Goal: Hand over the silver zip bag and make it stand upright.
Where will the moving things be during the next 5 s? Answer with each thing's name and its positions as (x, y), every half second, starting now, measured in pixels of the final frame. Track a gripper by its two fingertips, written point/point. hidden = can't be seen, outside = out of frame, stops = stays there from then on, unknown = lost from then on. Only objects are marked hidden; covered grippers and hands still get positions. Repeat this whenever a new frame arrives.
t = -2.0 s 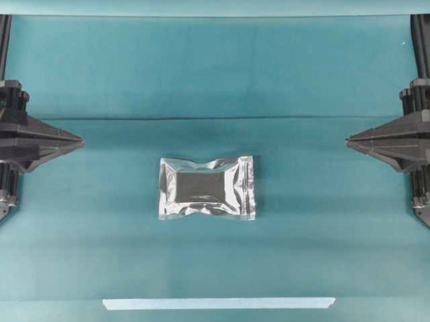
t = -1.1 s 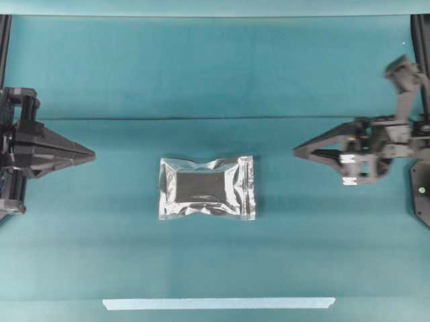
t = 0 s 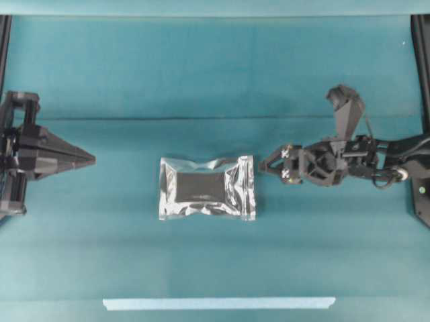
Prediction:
silver zip bag: (207, 188) (207, 188) (207, 188) (207, 188) (206, 188) (211, 185) (216, 182) (220, 179) (218, 181) (216, 176) (217, 176)
robot's left gripper: (96, 159)/(96, 159) (96, 156)/(96, 156) (97, 152)/(97, 152) (97, 150)/(97, 150) (97, 149)/(97, 149) (97, 149)/(97, 149) (95, 151)/(95, 151) (95, 151)/(95, 151) (93, 150)/(93, 150) (93, 145)/(93, 145) (95, 138)/(95, 138)
robot's right gripper: (257, 164)/(280, 166) (237, 182)/(261, 184) (228, 181)/(252, 183) (228, 180)/(250, 183) (239, 182)/(242, 183) (239, 184)/(241, 185) (228, 175)/(230, 174) (226, 165)/(228, 162) (220, 167)/(221, 164) (218, 160)/(219, 155) (219, 163)/(219, 159)

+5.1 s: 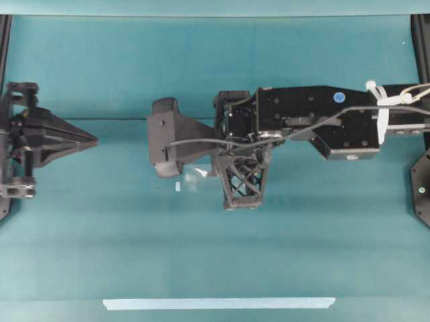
robot's left gripper: (98, 139)/(98, 139) (114, 138)/(114, 147) (113, 126)/(115, 168) (113, 127)/(114, 169) (113, 127)/(114, 169) (113, 127)/(115, 169) (143, 137)/(145, 179) (177, 147)/(181, 186) (205, 157)/(210, 194) (220, 158)/(226, 193) (226, 159)/(230, 188)

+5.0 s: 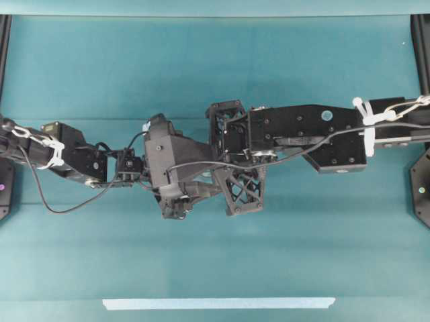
robot's left gripper: (225, 158)/(230, 188) (227, 171)/(229, 184) stops
robot's right gripper: (219, 169)/(218, 165) (219, 169)/(218, 165) (219, 169)/(218, 165) (219, 169)/(218, 165) (219, 193)/(214, 145) (222, 188)/(223, 138) (250, 177)/(253, 126) (266, 175)/(269, 124) (279, 176)/(281, 124) (287, 175)/(289, 123) (287, 176)/(288, 124)

